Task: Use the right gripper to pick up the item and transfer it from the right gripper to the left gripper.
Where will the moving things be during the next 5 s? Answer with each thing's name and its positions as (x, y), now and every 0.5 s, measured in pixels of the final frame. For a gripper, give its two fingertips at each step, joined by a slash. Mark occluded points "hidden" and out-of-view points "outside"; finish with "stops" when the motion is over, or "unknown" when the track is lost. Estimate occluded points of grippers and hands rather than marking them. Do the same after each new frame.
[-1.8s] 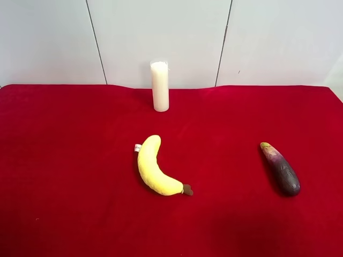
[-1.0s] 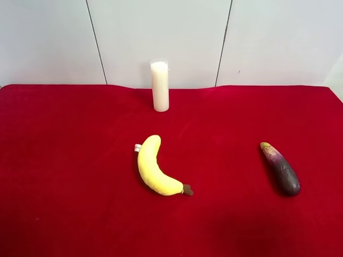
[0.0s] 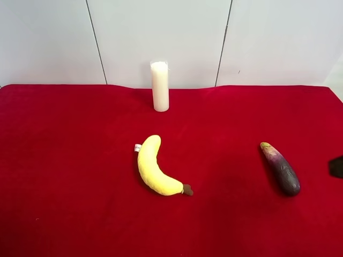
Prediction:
purple eggplant: (281, 169) (281, 169) (281, 169) (281, 169) (281, 169) (281, 169) (281, 169) (277, 168) (261, 159) (229, 136) (196, 113)
right gripper: (330, 170)/(342, 173) (303, 173)/(342, 175) (300, 171)/(342, 172) (284, 173)/(333, 172) (275, 186)/(319, 187) (272, 193)/(309, 194) (277, 194)/(304, 195) (276, 194)/(298, 193) (264, 186)/(283, 184) (237, 164)/(253, 160) (210, 143)/(223, 136)

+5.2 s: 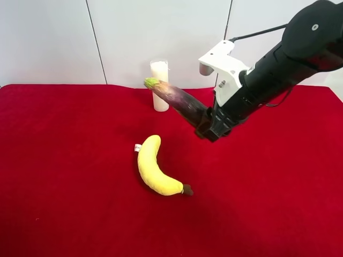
purple eggplant: (181, 102) (156, 94) (144, 88) (142, 86) (139, 81) (137, 73) (137, 72) (136, 70) (135, 67) stops
left gripper: outside outside outside outside (17, 87)/(8, 96) (52, 54)/(43, 65) (93, 67)/(77, 79) (95, 64)/(82, 76) (98, 62)/(86, 74) (104, 60)/(93, 71) (132, 60)/(117, 67)
right gripper: (197, 133)/(208, 124) (176, 131)/(186, 120) (164, 130)/(174, 117) (161, 129)/(171, 116) (158, 125)/(167, 113) (153, 119)/(162, 107) (153, 119)/(162, 106) (151, 118)/(161, 106) (150, 117)/(159, 105) stops

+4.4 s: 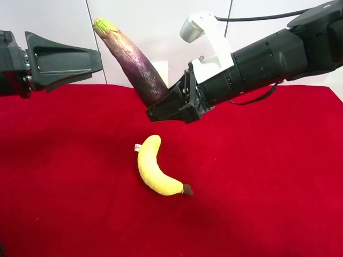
purple eggplant: (135, 65) (134, 65) (134, 65) (134, 65) (133, 65) (129, 64) (108, 64) (105, 78) (108, 94) (108, 97) (103, 113)
left gripper: (101, 60)/(91, 71) (129, 60)/(114, 68) (156, 59)/(138, 64) (153, 60)/(141, 63) (150, 60)/(141, 62) (145, 58)/(137, 60) (123, 61)/(112, 62) (117, 79)/(113, 75) (118, 98)/(121, 89) (118, 101)/(122, 91) (114, 116)/(116, 107)
right gripper: (148, 116)/(158, 104) (148, 116)/(158, 104) (147, 116)/(157, 104) (147, 116)/(157, 104) (148, 116)/(158, 104) (157, 114)/(168, 103) (203, 114)/(212, 103) outside outside outside outside

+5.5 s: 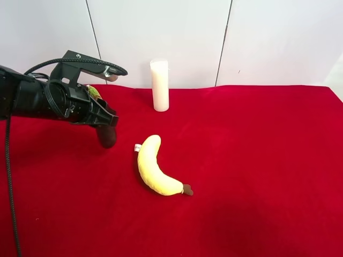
purple eggplant: (102, 117) (103, 125) (112, 126) (121, 118) stops
left gripper: (114, 122)/(115, 112) (112, 127)/(114, 117) (111, 128)/(117, 117) (108, 127)/(115, 114) (104, 122)/(111, 111) (96, 117)/(103, 106) (88, 115)/(96, 103) (81, 111)/(90, 98) (64, 98)/(71, 88) (65, 88)/(62, 87) (66, 77)/(54, 86)

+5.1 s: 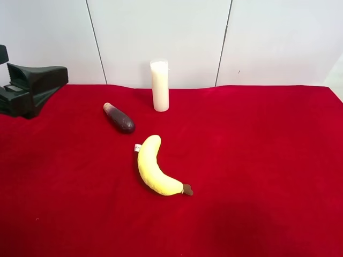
left gripper: (66, 75)/(53, 86) outside outside outside outside (2, 81)/(0, 91) outside outside outside outside outside

